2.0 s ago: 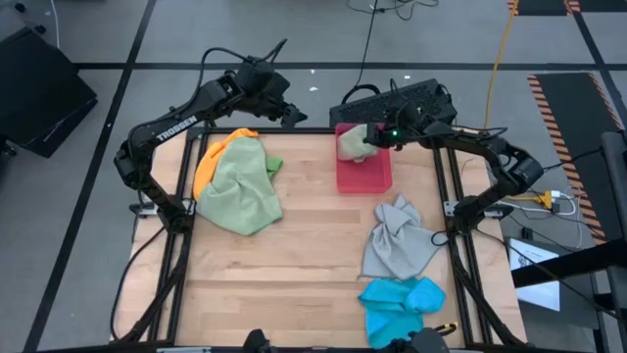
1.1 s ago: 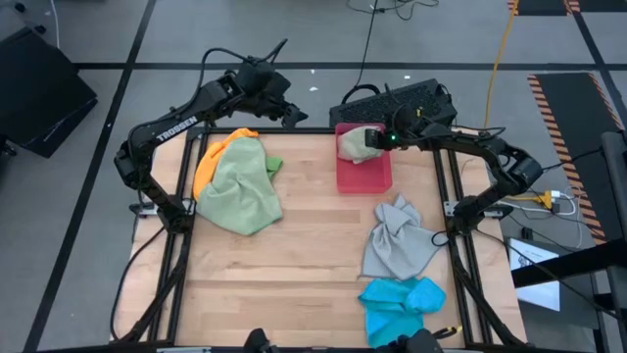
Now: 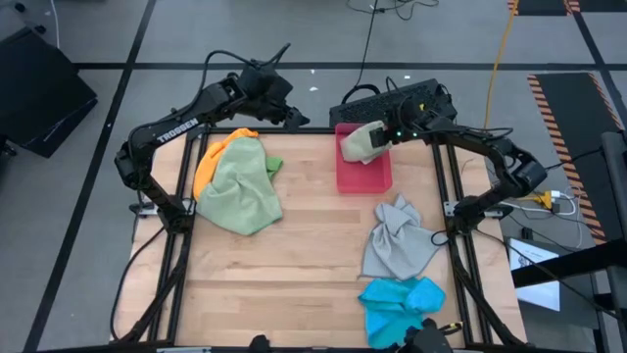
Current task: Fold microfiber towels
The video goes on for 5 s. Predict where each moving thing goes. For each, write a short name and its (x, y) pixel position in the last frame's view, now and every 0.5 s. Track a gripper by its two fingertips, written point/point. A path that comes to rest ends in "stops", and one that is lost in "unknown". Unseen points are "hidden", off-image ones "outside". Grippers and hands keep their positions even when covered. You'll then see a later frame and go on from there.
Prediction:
folded pale green towel: (363, 143) (356, 140) (347, 133) (352, 139) (356, 140) (357, 143) (358, 146) stops
robot's left gripper: (300, 115)/(309, 121) (302, 117)/(310, 123) (305, 116)/(312, 123) (327, 111)/(334, 118) (328, 112)/(336, 119) (338, 124)/(346, 132) (326, 122)/(335, 129) (314, 125)/(323, 132) (313, 126)/(321, 133) (312, 127)/(321, 135) (308, 130)/(316, 138)
robot's right gripper: (371, 138)/(378, 136) (360, 135)/(361, 136) (357, 131)/(358, 131) (367, 136)/(368, 137) (370, 139)/(375, 139) (370, 137)/(385, 136) (355, 139)/(362, 137) (360, 146)/(360, 146) (364, 137)/(364, 137) (367, 131)/(367, 131) (348, 143)/(348, 143)

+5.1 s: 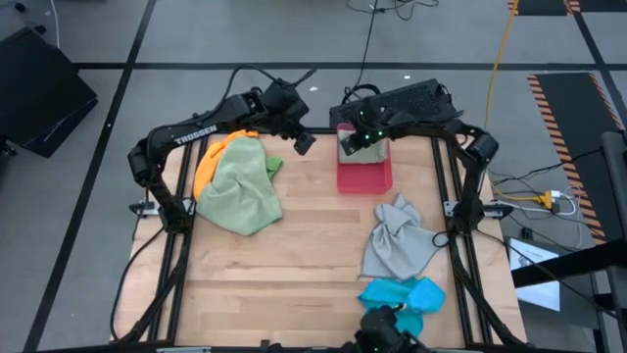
sage green towel: (240, 190) (240, 190) (240, 190) (240, 190) (240, 190) (240, 190) (240, 190) (240, 190) (240, 190) (246, 193) (255, 197)
bright green towel: (256, 184) (256, 184) (256, 184) (256, 184) (256, 184) (256, 184) (256, 184) (256, 184) (256, 184) (260, 188) (266, 194)
robot's left gripper: (306, 132)/(314, 140) (307, 135)/(315, 144) (302, 138)/(309, 148) (293, 145)/(299, 154) (289, 144)/(296, 154) (286, 146)/(292, 156) (267, 149)/(274, 158) (252, 191)/(255, 203) (264, 212)/(268, 229) (275, 208)/(280, 223) (281, 208)/(282, 209)
robot's right gripper: (348, 145)/(348, 145) (351, 141)/(351, 141) (372, 140)/(372, 140) (374, 147)/(374, 147) (349, 136)/(349, 136) (345, 143)/(345, 143) (345, 129)/(345, 129) (357, 139)/(357, 139) (366, 137)/(366, 137) (376, 147)/(379, 144) (379, 145)/(382, 142)

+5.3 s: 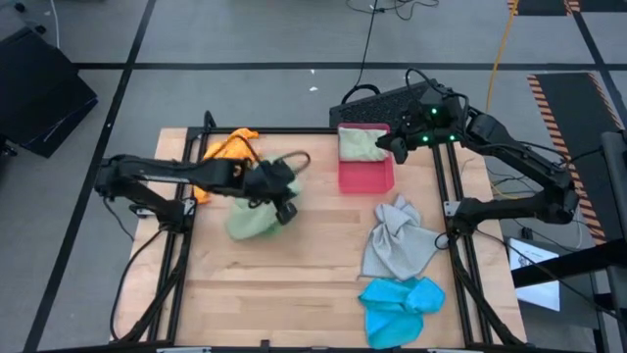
sage green towel: (261, 200) (265, 195) (269, 190) (274, 184) (309, 180) (351, 183) (341, 186) (331, 174) (322, 168) (320, 166) (318, 164)
bright green towel: (270, 198) (277, 203) (284, 209) (290, 213) (290, 213) (290, 213) (282, 209) (269, 204) stops
robot's left gripper: (295, 193)/(295, 194) (282, 165)/(282, 165) (265, 152)/(265, 152) (262, 152)/(262, 153) (251, 165)/(255, 173) (282, 202)/(284, 210) (265, 210)/(267, 213) (262, 184)/(264, 187) (287, 167)/(295, 182) (304, 152)/(319, 169) (289, 124)/(305, 139)
robot's right gripper: (374, 145)/(377, 142) (335, 162)/(338, 153) (302, 171)/(308, 157) (299, 168)/(301, 163) (332, 158)/(332, 158) (360, 154)/(360, 154) (352, 152)/(352, 152) (330, 144)/(330, 144) (328, 122)/(328, 122) (322, 122)/(322, 122) (318, 130)/(318, 130)

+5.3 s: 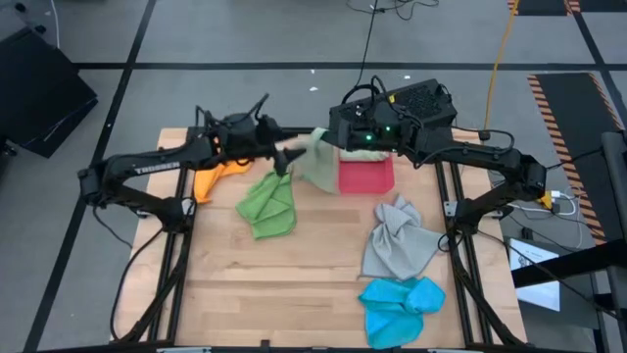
sage green towel: (316, 163) (318, 160) (317, 153) (316, 147) (316, 147) (312, 151) (311, 155) (317, 161) (317, 165) (317, 185) (315, 204)
robot's left gripper: (298, 136)/(306, 151) (293, 179)/(296, 192) (311, 149)/(319, 169) (311, 134)/(321, 153) (312, 135)/(324, 152) (301, 118)/(316, 130) (293, 125)/(299, 131) (304, 158)/(305, 161) (304, 162)/(306, 168) (307, 178)/(307, 179) (303, 182)/(303, 183)
robot's right gripper: (318, 134)/(318, 134) (323, 121)/(323, 121) (322, 110)/(322, 110) (324, 106)/(324, 106) (325, 103)/(325, 103) (324, 112)/(324, 112) (320, 119)/(320, 119) (319, 130)/(319, 130) (321, 128)/(321, 128) (325, 157)/(325, 157) (336, 191)/(341, 186)

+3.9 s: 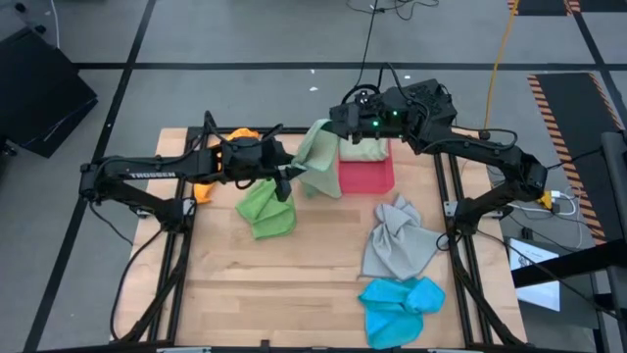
sage green towel: (317, 161) (317, 181) (316, 200) (315, 208) (316, 209) (317, 210) (317, 210) (317, 210) (317, 212) (316, 214) (312, 218)
robot's left gripper: (303, 160)/(307, 169) (306, 174)/(306, 174) (303, 181)/(303, 182) (303, 185)/(303, 185) (303, 190)/(303, 190) (303, 190)/(303, 190) (303, 189)/(303, 189) (302, 190)/(302, 190) (294, 201)/(294, 202) (278, 207)/(279, 219) (271, 212)/(269, 229)
robot's right gripper: (321, 127)/(321, 127) (323, 148)/(323, 148) (332, 185)/(335, 182) (337, 220)/(340, 207) (329, 234)/(335, 217) (313, 239)/(323, 222) (318, 233)/(329, 221) (317, 230)/(322, 224) (325, 242)/(325, 241) (349, 244)/(349, 244) (356, 233)/(356, 233)

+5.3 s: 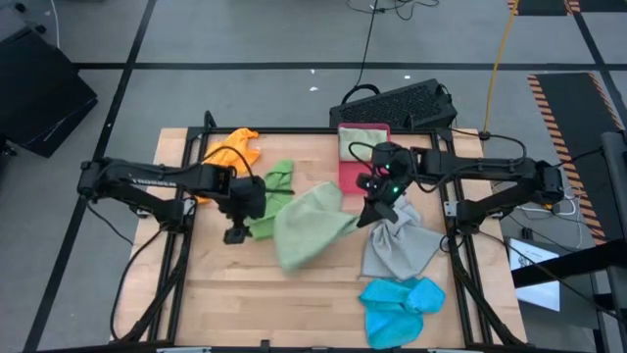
sage green towel: (310, 226) (318, 225) (318, 212) (318, 200) (326, 183) (339, 167) (341, 171) (344, 174) (343, 172) stops
robot's left gripper: (255, 219)/(251, 236) (275, 227)/(278, 245) (307, 235)/(315, 250) (313, 210)/(326, 228) (271, 149)/(284, 162) (297, 152)/(308, 163) (301, 154)/(314, 169) (313, 176)/(323, 190) (310, 171)/(323, 183) (312, 168)/(318, 174) (312, 168)/(319, 179)
robot's right gripper: (357, 227)/(357, 227) (353, 219)/(353, 219) (336, 182)/(336, 182) (330, 170)/(330, 170) (338, 134)/(338, 134) (335, 116)/(335, 116) (333, 124)/(333, 124) (336, 122)/(336, 122) (335, 121)/(335, 121) (335, 121)/(335, 121) (341, 114)/(341, 114)

